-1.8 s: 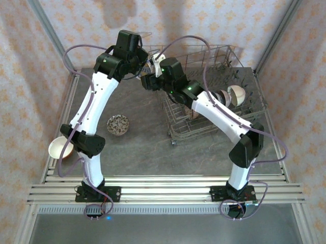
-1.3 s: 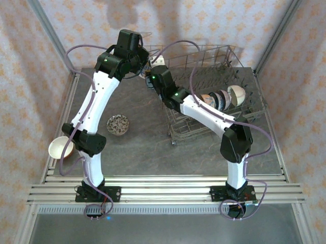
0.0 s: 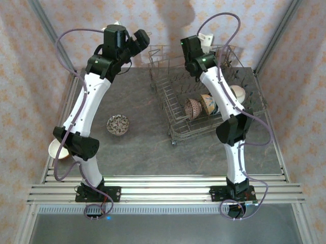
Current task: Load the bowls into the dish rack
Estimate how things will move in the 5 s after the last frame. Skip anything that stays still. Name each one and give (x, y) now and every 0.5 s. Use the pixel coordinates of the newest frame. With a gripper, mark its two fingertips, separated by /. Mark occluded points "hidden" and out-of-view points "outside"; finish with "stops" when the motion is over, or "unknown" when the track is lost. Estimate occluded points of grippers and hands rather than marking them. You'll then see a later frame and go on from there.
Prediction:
pink bowl with leaf-patterned interior: (118, 125) (118, 125) (118, 125) (118, 125) (118, 125) (118, 125) (119, 121) (126, 98) (133, 76) (146, 62) (150, 59)
robot's left gripper: (126, 49)/(143, 37) (114, 74)/(131, 67) (116, 79)/(133, 72) (117, 80)/(133, 73) (114, 85)/(131, 79) (106, 100)/(121, 95) (119, 121)/(132, 116) (126, 121)/(126, 121) (132, 71)/(133, 70) (151, 52)/(152, 51) (153, 50)/(153, 50)
robot's right gripper: (209, 55)/(210, 55) (234, 63)/(234, 64) (229, 67)/(230, 67) (232, 68)/(232, 68) (225, 70)/(230, 70) (215, 71)/(225, 70) (223, 60)/(237, 59) (223, 69)/(236, 68) (176, 67)/(188, 65) (152, 72)/(163, 69) (157, 66)/(164, 65)

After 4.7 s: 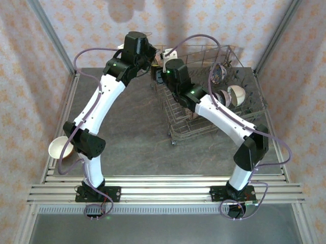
pink bowl with leaf-patterned interior: (149, 59) (151, 59) (161, 60) (177, 60) (199, 60) (210, 62) (208, 65) (205, 70) hidden hidden hidden
robot's left gripper: (152, 50)/(152, 50) (154, 52)/(154, 51) (153, 58)/(161, 44) (127, 43)/(140, 25) (139, 67)/(151, 57) (143, 76)/(154, 68) (144, 76)/(155, 69) (143, 81)/(154, 74) (134, 82)/(146, 74) (89, 103)/(103, 90) (64, 128)/(78, 117)
robot's right gripper: (155, 66)/(165, 65) (160, 66)/(162, 66) (170, 65)/(171, 65) (191, 57)/(191, 57) (216, 55)/(217, 55) (216, 65)/(216, 65) (215, 68)/(215, 68) (212, 71)/(212, 71) (204, 73)/(214, 74) (209, 64)/(226, 67) (207, 75)/(226, 76)

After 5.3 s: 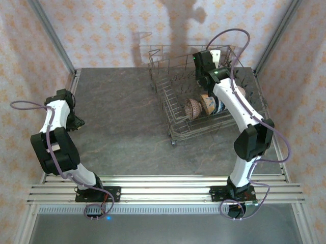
orange bowl with white interior: (61, 148) (69, 143) (77, 138) (99, 109) (130, 64) (138, 62) (142, 61) (144, 61) (160, 55) (180, 49) (190, 51)
robot's left gripper: (61, 140)/(76, 130) (65, 144)/(75, 136) (77, 140)/(77, 139) (113, 89)/(114, 88) (128, 50)/(128, 50) (136, 48)/(136, 47) (137, 48)/(137, 48) (139, 49)/(140, 47) (143, 50)/(146, 35) (129, 42)/(137, 28) (131, 71)/(140, 65)
robot's right gripper: (205, 72)/(225, 73) (204, 69)/(224, 70) (202, 71)/(222, 72) (183, 72)/(201, 71) (148, 75)/(163, 71) (145, 68)/(156, 66) (148, 63)/(152, 62) (152, 62)/(152, 62) (164, 61)/(164, 61) (192, 48)/(192, 48) (194, 61)/(194, 61)

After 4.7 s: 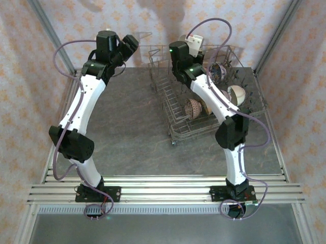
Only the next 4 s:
blue floral bowl: (218, 73) (218, 73) (218, 73) (218, 73) (218, 73) (218, 73) (216, 73) (205, 73) (195, 74)
pink bowl with leaf-patterned interior: (203, 76) (203, 76) (203, 76) (203, 76) (203, 76) (203, 76) (201, 76) (190, 75) (178, 74)
orange bowl with white interior: (188, 46) (190, 54) (192, 63) (193, 71) (192, 74) (190, 77) (187, 79) (175, 78) (164, 76)
wire dish rack: (206, 94) (206, 94) (206, 94) (206, 94) (206, 94) (206, 94) (203, 93) (189, 91) (174, 90)
brown patterned bowl: (193, 109) (193, 109) (193, 109) (193, 109) (193, 109) (193, 109) (190, 108) (175, 106) (159, 104)
yellow and blue bowl: (208, 104) (208, 104) (208, 104) (208, 104) (208, 104) (208, 104) (205, 104) (189, 103) (174, 102)
dark blue and white bowl: hidden hidden hidden (216, 102) (216, 102) (216, 102) (213, 102) (198, 102) (183, 102)
pale lilac bowl: (225, 100) (225, 100) (225, 100) (225, 100) (225, 100) (225, 100) (222, 100) (207, 100) (192, 100)
cream bowl: (237, 95) (237, 95) (237, 95) (237, 95) (237, 95) (237, 95) (234, 95) (220, 96) (206, 98)
robot's left gripper: (125, 52)/(134, 41) (136, 80)/(144, 75) (141, 89)/(149, 85) (140, 90)/(149, 85) (144, 75)/(156, 70) (157, 81)/(167, 78) (160, 82)/(160, 82) (117, 76)/(126, 73) (89, 117)/(108, 113)
robot's right gripper: (198, 51)/(198, 51) (196, 64)/(196, 64) (199, 69)/(199, 69) (197, 71)/(199, 71) (186, 70)/(201, 69) (206, 58)/(226, 59) (245, 79)/(265, 85) (256, 92)/(276, 100) (232, 119)/(248, 126)

